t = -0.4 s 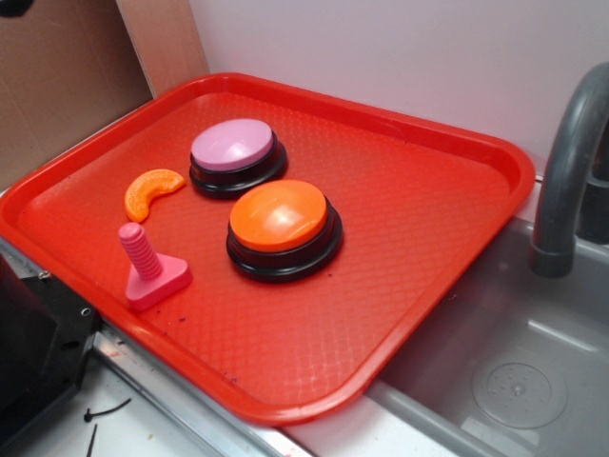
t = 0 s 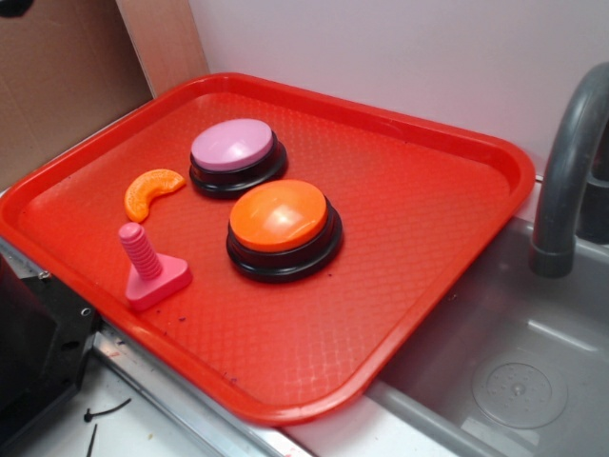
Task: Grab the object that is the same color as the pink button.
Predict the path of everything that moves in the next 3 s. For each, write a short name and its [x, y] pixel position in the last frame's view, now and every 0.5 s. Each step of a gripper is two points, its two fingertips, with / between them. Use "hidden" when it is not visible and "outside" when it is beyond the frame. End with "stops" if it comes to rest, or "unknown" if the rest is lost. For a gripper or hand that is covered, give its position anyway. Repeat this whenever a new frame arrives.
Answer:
robot's right gripper: outside/[21, 10] [17, 44]/[73, 62] [85, 122]/[140, 148] [129, 178]/[178, 204] [149, 237]/[194, 266] [156, 260]/[189, 282] [153, 257]/[175, 272]

